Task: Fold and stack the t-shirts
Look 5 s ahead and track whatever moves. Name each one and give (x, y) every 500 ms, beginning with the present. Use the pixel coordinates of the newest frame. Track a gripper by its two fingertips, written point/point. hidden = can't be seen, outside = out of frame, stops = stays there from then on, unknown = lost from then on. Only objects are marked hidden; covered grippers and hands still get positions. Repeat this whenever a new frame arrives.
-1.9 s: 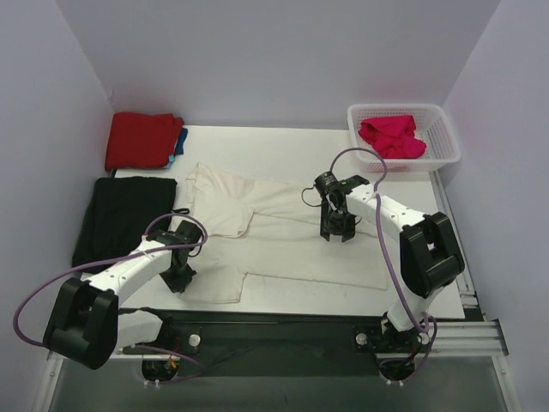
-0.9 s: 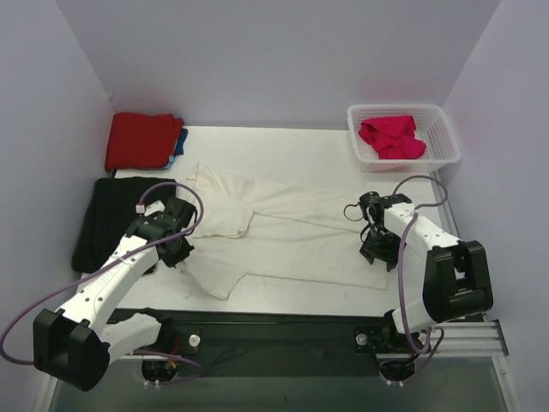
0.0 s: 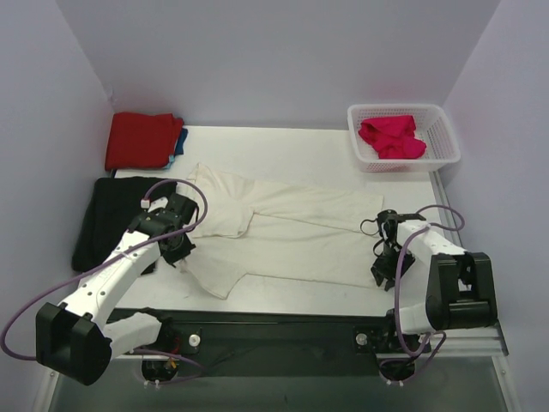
white t-shirt: (274, 233) (274, 231) (277, 219) (279, 215) stops
robot's left gripper: (182, 256)/(182, 256) (181, 241)/(181, 241) (183, 220)/(183, 220) (189, 198)/(189, 198) (192, 190)/(192, 190) (198, 183)/(198, 183) (193, 184)/(210, 178) (210, 209)/(224, 204) (218, 217)/(224, 215) (224, 206)/(224, 206) (245, 191)/(245, 190)
robot's right gripper: (381, 285)/(387, 289) (384, 281)/(386, 282) (389, 256)/(390, 257) (387, 238)/(389, 239) (383, 228)/(386, 229) (382, 205)/(391, 212) (368, 202)/(378, 208) (362, 210)/(373, 215) (363, 215)/(374, 220) stops

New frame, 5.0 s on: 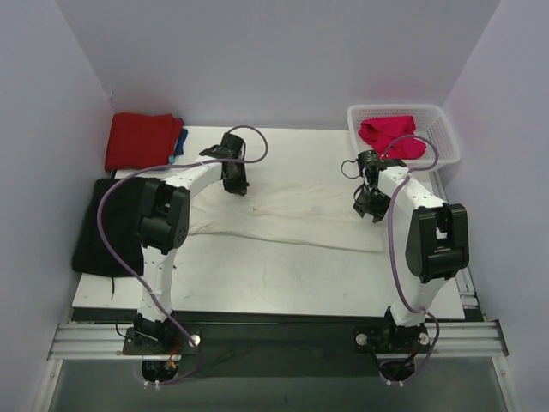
white t-shirt: (281, 213) (281, 213) (288, 209) (297, 197) (298, 190) (295, 190) (277, 201) (267, 206) (262, 204) (262, 203) (271, 215)
robot's left gripper: (243, 192)/(246, 192) (224, 184)/(238, 182) (220, 204)/(232, 201) (239, 174)/(249, 171) (240, 167)/(250, 163) (226, 136)/(237, 133) (216, 148)/(229, 145) (209, 163)/(222, 159) (247, 192)/(260, 190) (256, 194)/(268, 192) (269, 208)/(282, 209)
robot's right gripper: (364, 216)/(374, 221) (359, 211)/(370, 215) (342, 214)/(353, 216) (345, 216)/(356, 217) (346, 217)/(357, 217) (343, 237)/(354, 237) (310, 259)/(322, 255) (255, 256)/(266, 251) (293, 231)/(305, 227) (328, 230)/(341, 229) (331, 229)/(344, 228)

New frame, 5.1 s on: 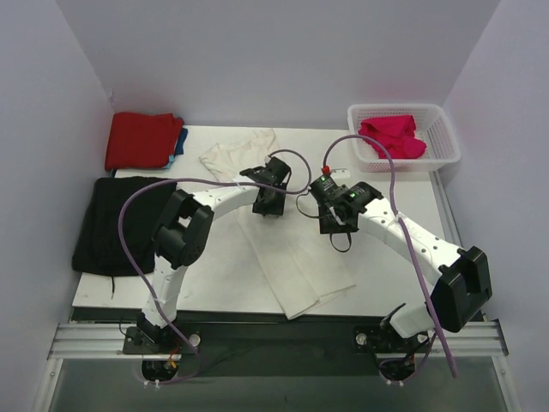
white t-shirt: (274, 220) (258, 227) (258, 221) (265, 215) (275, 211) (275, 210) (275, 210) (275, 210) (275, 210) (275, 210) (275, 216)
robot's left gripper: (264, 215)/(277, 216) (236, 210)/(249, 209) (233, 190)/(245, 187) (246, 177)/(258, 176) (263, 174)/(277, 173) (237, 182)/(251, 180) (227, 273)/(241, 269) (237, 291)/(249, 285) (246, 293)/(257, 287) (245, 293)/(252, 289) (248, 294)/(248, 294)
robot's right gripper: (330, 230)/(343, 229) (329, 239)/(342, 238) (324, 245)/(337, 243) (322, 249)/(335, 247) (315, 251)/(327, 249) (320, 257)/(333, 256) (314, 267)/(327, 266) (315, 274)/(328, 274) (315, 283)/(328, 283) (315, 286)/(326, 285) (317, 289)/(319, 289)

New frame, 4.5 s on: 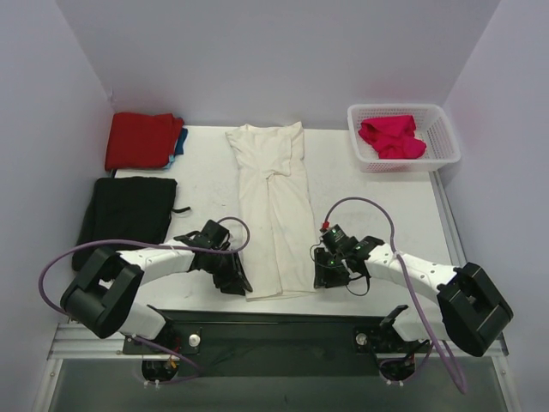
white t-shirt: (275, 210) (275, 216) (275, 222) (275, 221) (276, 207) (279, 195) (279, 188) (277, 183) stops
robot's left gripper: (245, 294)/(252, 290) (247, 294)/(247, 294) (233, 306)/(233, 306) (232, 304)/(232, 304) (238, 262)/(238, 262) (249, 215)/(249, 215) (249, 189)/(249, 189) (239, 179)/(246, 177) (232, 169)/(243, 165) (238, 228)/(248, 223) (241, 223)/(250, 218)
robot's right gripper: (315, 286)/(325, 286) (317, 290)/(319, 290) (319, 305)/(321, 305) (319, 304)/(321, 304) (320, 261)/(323, 261) (321, 220)/(323, 220) (310, 188)/(312, 188) (310, 169)/(320, 171) (319, 177)/(331, 178) (313, 214)/(327, 215) (309, 218)/(322, 219)

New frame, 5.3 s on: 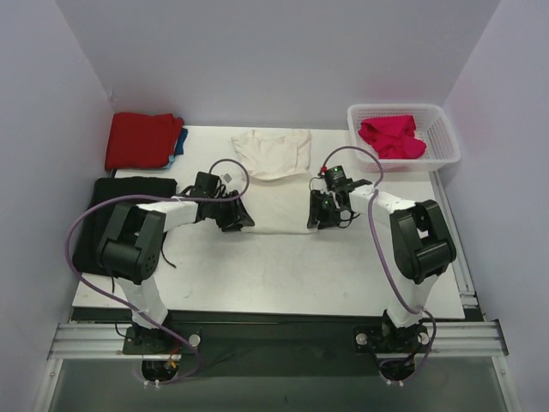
white t-shirt: (277, 181) (276, 185) (273, 214) (270, 229) (274, 232) (279, 229) (277, 219) (278, 213) (278, 213) (276, 210) (272, 204)
robot's left gripper: (245, 228)/(254, 223) (250, 232)/(250, 232) (238, 249)/(238, 249) (228, 265)/(228, 265) (230, 246)/(230, 246) (240, 220)/(240, 220) (241, 207)/(241, 207) (227, 187)/(245, 183) (241, 186)/(261, 185) (246, 204)/(266, 203) (240, 187)/(259, 183)
robot's right gripper: (309, 226)/(319, 227) (310, 232)/(312, 232) (307, 259)/(309, 259) (311, 265)/(313, 265) (315, 254)/(318, 254) (317, 218)/(319, 218) (306, 201)/(308, 202) (313, 186)/(323, 188) (302, 183)/(314, 184) (293, 208)/(304, 208) (301, 179)/(312, 180)

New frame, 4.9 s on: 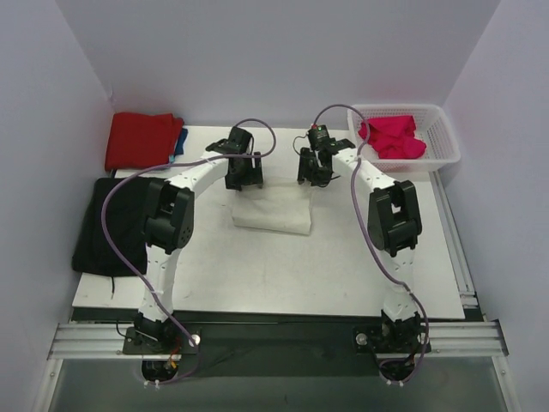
robot's left gripper: (241, 189)/(261, 186) (251, 179)/(265, 169) (248, 180)/(259, 168) (242, 185)/(260, 180) (235, 213)/(254, 209) (229, 217)/(249, 214) (227, 212)/(248, 209) (228, 235)/(248, 231) (218, 238)/(239, 235) (220, 219)/(242, 215) (209, 236)/(231, 233)
robot's right gripper: (299, 183)/(310, 185) (301, 180)/(311, 182) (311, 171)/(322, 173) (294, 188)/(306, 188) (294, 215)/(305, 216) (295, 223)/(306, 223) (287, 216)/(299, 216) (283, 232)/(293, 232) stops

